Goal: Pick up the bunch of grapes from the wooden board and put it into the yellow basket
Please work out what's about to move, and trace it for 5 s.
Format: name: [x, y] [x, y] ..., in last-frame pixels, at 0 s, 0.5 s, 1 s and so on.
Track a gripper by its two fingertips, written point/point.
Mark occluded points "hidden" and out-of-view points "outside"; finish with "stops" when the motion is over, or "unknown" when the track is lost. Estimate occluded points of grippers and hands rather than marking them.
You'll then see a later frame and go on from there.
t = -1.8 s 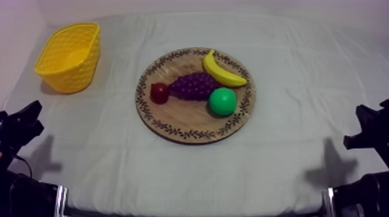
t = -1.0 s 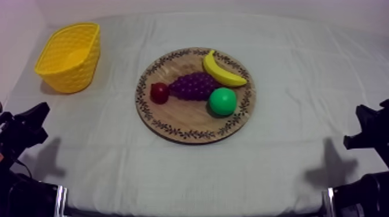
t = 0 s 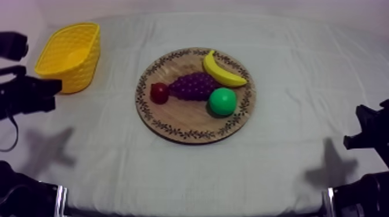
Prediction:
robot's left gripper: [60, 93]/[60, 93] [90, 47]/[90, 47] [147, 14]/[147, 14] [173, 28]/[173, 28] [180, 33]/[180, 33] [182, 47]/[186, 58] [180, 59]/[186, 84] [184, 65]/[192, 94] [188, 67]/[197, 96] [190, 71]/[199, 98] [188, 77]/[197, 100]

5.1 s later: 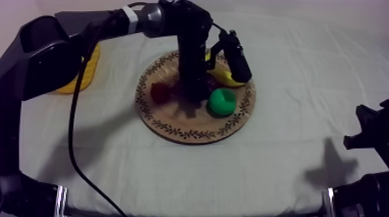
purple bunch of grapes: [195, 87] [191, 85] [192, 62] [190, 39] [153, 17] [96, 6] [57, 9] [57, 24] [65, 42] [70, 56] [73, 60]
robot's left gripper: [187, 79]/[196, 100] [182, 79]/[191, 99] [182, 59]/[192, 81] [179, 40]/[191, 63] [145, 14]/[159, 32] [88, 6]/[104, 16] [47, 13]/[64, 19] [48, 28]/[65, 33] [58, 49]/[75, 53] [59, 57]/[79, 59] [53, 52]/[80, 51]

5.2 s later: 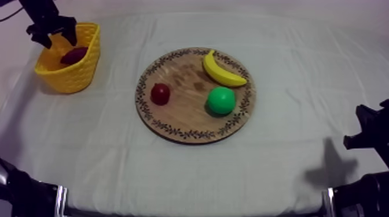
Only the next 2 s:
robot's left gripper: [48, 47]/[76, 46] [36, 41]/[57, 39] [25, 57]/[35, 56] [29, 88]/[29, 88] [42, 116]/[42, 116]

